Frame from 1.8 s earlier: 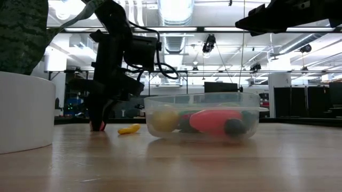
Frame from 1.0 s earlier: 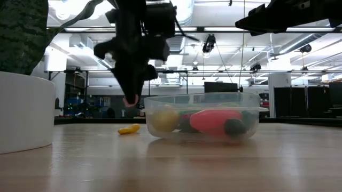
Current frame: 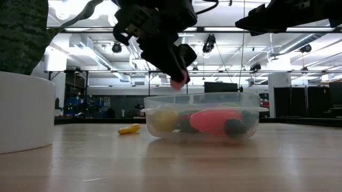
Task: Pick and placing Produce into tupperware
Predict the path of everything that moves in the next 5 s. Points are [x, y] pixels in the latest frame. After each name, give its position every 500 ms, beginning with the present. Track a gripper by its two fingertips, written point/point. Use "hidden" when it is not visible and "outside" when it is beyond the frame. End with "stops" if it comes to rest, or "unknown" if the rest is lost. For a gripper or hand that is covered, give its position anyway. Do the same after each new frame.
small pinkish-red toy fruit: [178, 79] [181, 94] [185, 105] [186, 109] stops
slender yellow toy vegetable: [129, 129] [129, 129] [129, 129] [129, 129] [129, 129] [129, 129] [129, 129] [127, 129] [141, 100] [168, 75] [191, 60]
robot's left gripper: [191, 82]/[189, 82] [190, 92]/[187, 92] [196, 90]/[190, 88] [154, 99]/[157, 95] [137, 111]/[146, 110] [131, 123]/[141, 122] [130, 136]/[139, 137] [129, 136]/[129, 136] [143, 104]/[143, 104] [192, 61]/[192, 61] [198, 63]/[198, 63]

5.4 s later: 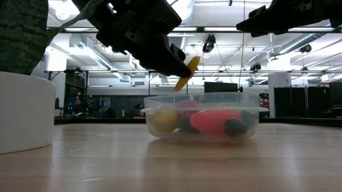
slender yellow toy vegetable: [188, 74] [191, 103] stops
robot's left gripper: [196, 74]/[196, 74] [198, 74]/[195, 73] outside outside outside [73, 13]/[73, 13] [79, 35]/[79, 35] [82, 47]/[82, 47] [83, 49]/[83, 49] stops
robot's right gripper: [238, 27]/[236, 28] [238, 27]/[236, 28] [238, 27]/[236, 28] [239, 29]/[237, 30] [239, 29]/[237, 30] [239, 28]/[236, 29] [238, 24]/[235, 26] [237, 22]/[235, 24] [250, 16]/[248, 17] [246, 30]/[244, 32] [252, 32]/[252, 33]

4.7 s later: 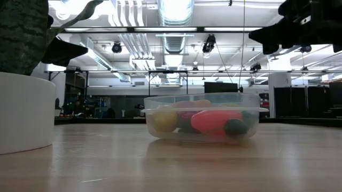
robot's right gripper: [249, 35]/[248, 35] [257, 35]/[256, 35] [266, 42]/[266, 42] [267, 55]/[267, 55] stops

